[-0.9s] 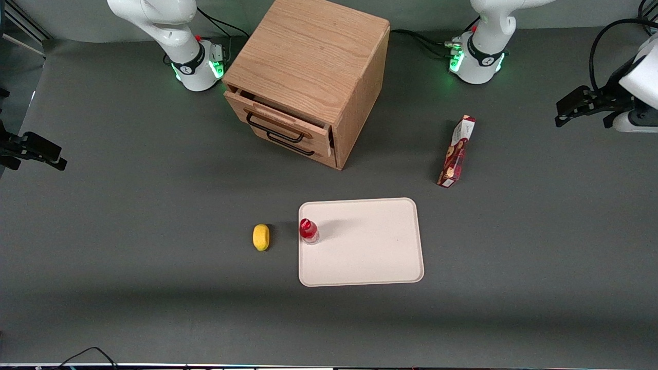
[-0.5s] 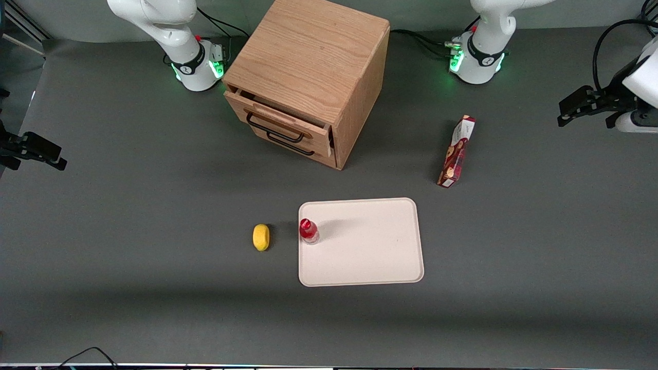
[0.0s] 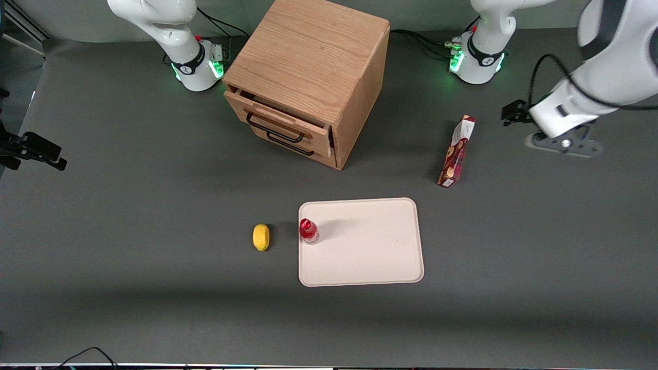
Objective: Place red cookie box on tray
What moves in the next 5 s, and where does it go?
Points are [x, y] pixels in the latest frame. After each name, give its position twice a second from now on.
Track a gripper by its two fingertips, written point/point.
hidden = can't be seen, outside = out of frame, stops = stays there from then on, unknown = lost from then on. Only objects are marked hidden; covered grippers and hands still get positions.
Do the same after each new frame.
red cookie box: [456, 151] [456, 151] [456, 151] [456, 151] [457, 151] [459, 153] [460, 155] [469, 163] [455, 196] [420, 234] [414, 239]
right gripper: [504, 109]/[504, 122] [458, 124]/[465, 135] [452, 135]/[465, 143] [448, 144]/[465, 151] [451, 147]/[464, 153] [452, 149]/[466, 154] [454, 151]/[467, 156] [461, 158]/[475, 163] [445, 191]/[462, 196] [413, 233]/[429, 234] [406, 237]/[424, 238]

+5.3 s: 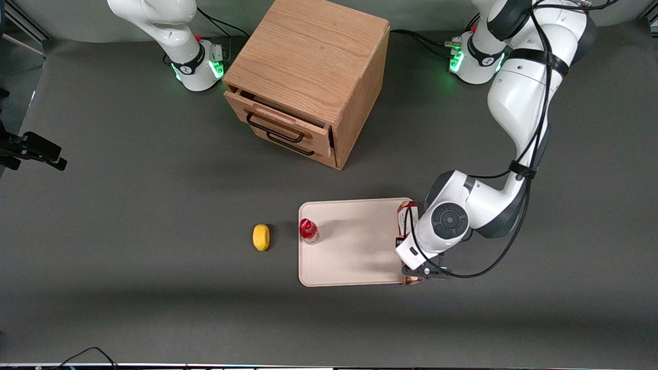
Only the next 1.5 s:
right gripper: [401, 240]/[419, 240] [427, 234]/[436, 243] [464, 202]/[468, 215] [508, 148]/[512, 164]

